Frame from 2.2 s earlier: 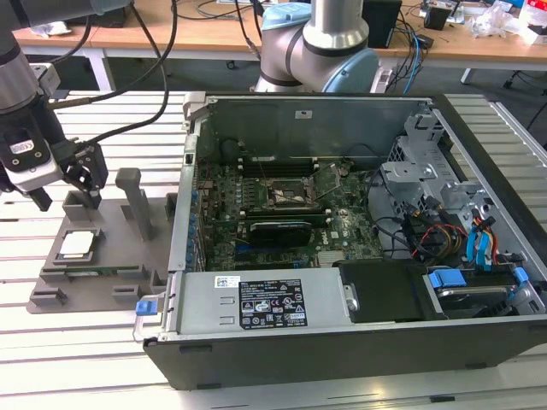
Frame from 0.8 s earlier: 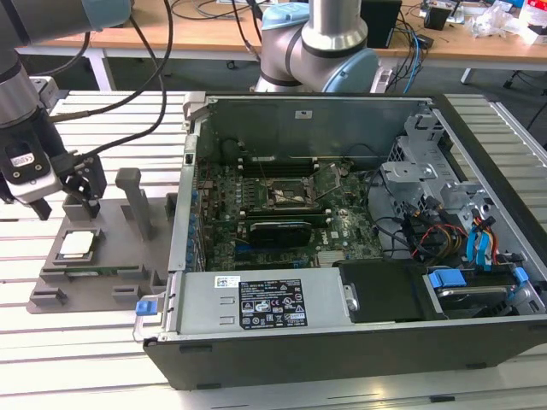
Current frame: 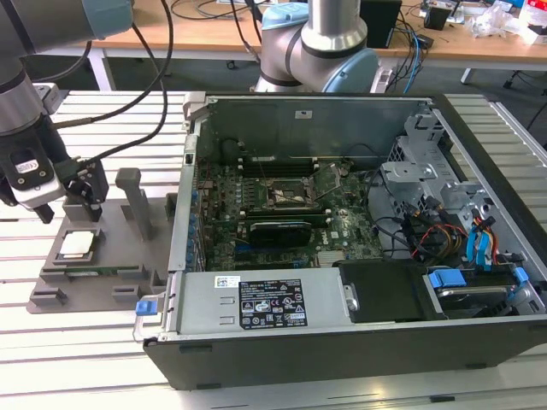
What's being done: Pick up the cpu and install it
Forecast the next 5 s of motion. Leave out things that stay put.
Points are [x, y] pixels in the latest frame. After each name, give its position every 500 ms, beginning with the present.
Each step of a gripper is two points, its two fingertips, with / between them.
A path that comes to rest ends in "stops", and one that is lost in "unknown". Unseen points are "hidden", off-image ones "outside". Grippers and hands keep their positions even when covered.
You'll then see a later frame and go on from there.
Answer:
gripper: [97, 219]/[53, 221] [98, 222]/[55, 224] [99, 225]/[56, 227] [99, 230]/[57, 232] [101, 233]/[59, 235] [99, 235]/[57, 237] [100, 238]/[58, 240] [101, 241]/[60, 244] [102, 243]/[61, 246] [102, 244]/[61, 247] [98, 245]/[67, 247]

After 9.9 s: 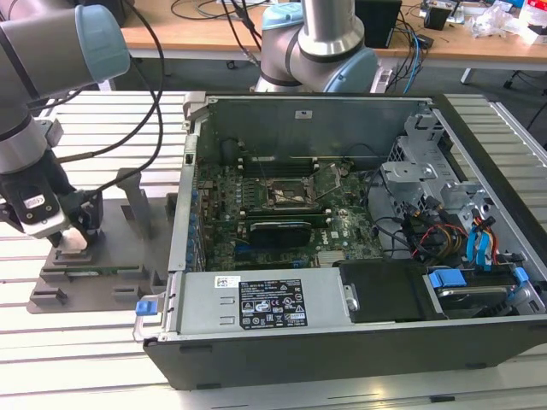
silver CPU chip: [74, 240] [72, 239] [72, 237] [71, 236] [70, 235] [68, 233] [66, 230] [64, 228] [61, 225] [59, 222] [57, 220]
gripper: [92, 243]/[63, 245] [91, 242]/[62, 244] [91, 241]/[61, 243] [90, 239]/[60, 241] [89, 238]/[59, 240] [88, 236]/[58, 238] [87, 234]/[56, 236] [85, 231]/[54, 233] [83, 228]/[52, 230] [82, 226]/[50, 228] [81, 224]/[49, 226]

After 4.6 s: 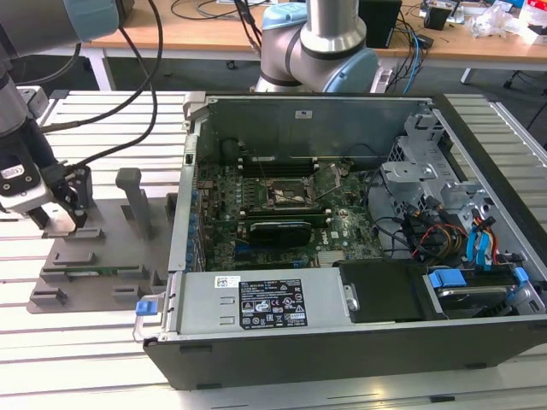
silver CPU chip: [58, 221] [57, 220] [56, 218] [55, 216] [54, 216] stops

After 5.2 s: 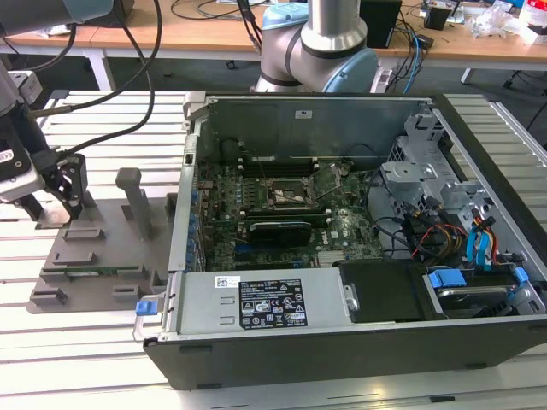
silver CPU chip: [52, 212] [48, 206] [44, 199] [39, 193] [35, 187] [33, 185] [29, 181] [27, 177] [26, 174] [23, 170] [21, 166]
gripper: [76, 217]/[44, 218] [72, 209]/[38, 211] [70, 206]/[36, 208] [65, 197]/[30, 199] [62, 193]/[26, 194] [60, 189]/[24, 191] [58, 186]/[21, 187] [56, 182]/[19, 184] [54, 180]/[17, 182] [53, 177]/[15, 179] [49, 172]/[11, 174]

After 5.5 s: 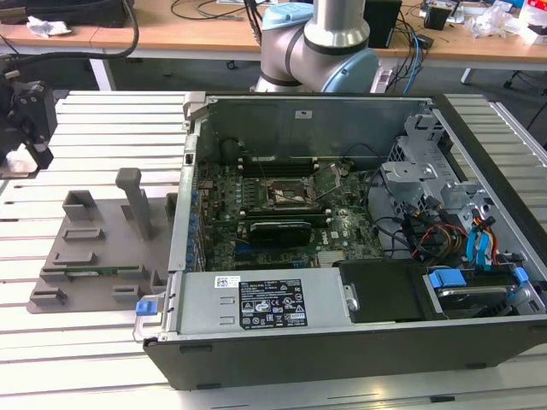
silver CPU chip: [18, 161] [15, 156] [12, 151] [9, 147] [7, 143] [4, 139] [2, 135] [3, 132] [12, 132] [21, 132] [31, 132]
gripper: [47, 167]/[8, 169] [43, 161]/[4, 163] [40, 157]/[0, 158] [38, 152]/outside [35, 147]/outside [31, 140]/outside [29, 138]/outside [29, 138]/outside [42, 138]/outside [54, 138]/[12, 139] [63, 137]/[21, 139]

